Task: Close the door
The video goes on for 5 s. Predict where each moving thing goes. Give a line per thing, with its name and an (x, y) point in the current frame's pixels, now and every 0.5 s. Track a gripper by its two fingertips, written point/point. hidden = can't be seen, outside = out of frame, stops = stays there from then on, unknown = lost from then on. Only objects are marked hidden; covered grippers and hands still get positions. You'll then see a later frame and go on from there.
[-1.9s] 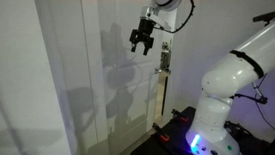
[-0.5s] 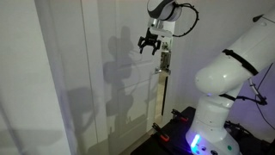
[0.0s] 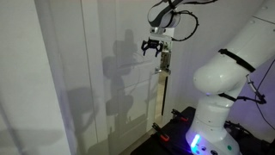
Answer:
gripper: (155, 56)/(144, 55) (159, 57)/(149, 56) (165, 54)/(155, 53) (169, 55)/(159, 54) (167, 59)/(158, 58) (167, 60)/(158, 59) (168, 63)/(160, 61) (167, 65)/(159, 63) (165, 68)/(157, 66) (163, 70)/(156, 68) (163, 71)/(156, 69)

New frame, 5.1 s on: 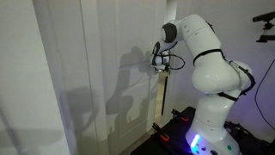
white panelled door: (131, 71) (132, 71) (132, 71) (132, 72) (135, 73) (136, 74) stops
gripper: (164, 72)/(156, 70) (164, 74)/(157, 72) (165, 75)/(157, 73) (165, 75)/(158, 73) (165, 76)/(162, 75) (165, 78)/(164, 78) (166, 79)/(166, 79) (166, 80)/(166, 80) (168, 78)/(165, 78) (171, 72)/(163, 72) (171, 68)/(162, 68)

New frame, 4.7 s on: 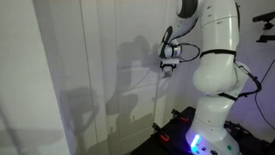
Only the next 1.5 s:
gripper: (172, 71)/(163, 71) (169, 66)/(160, 66) (167, 58)/(158, 59) (168, 52)/(158, 53)

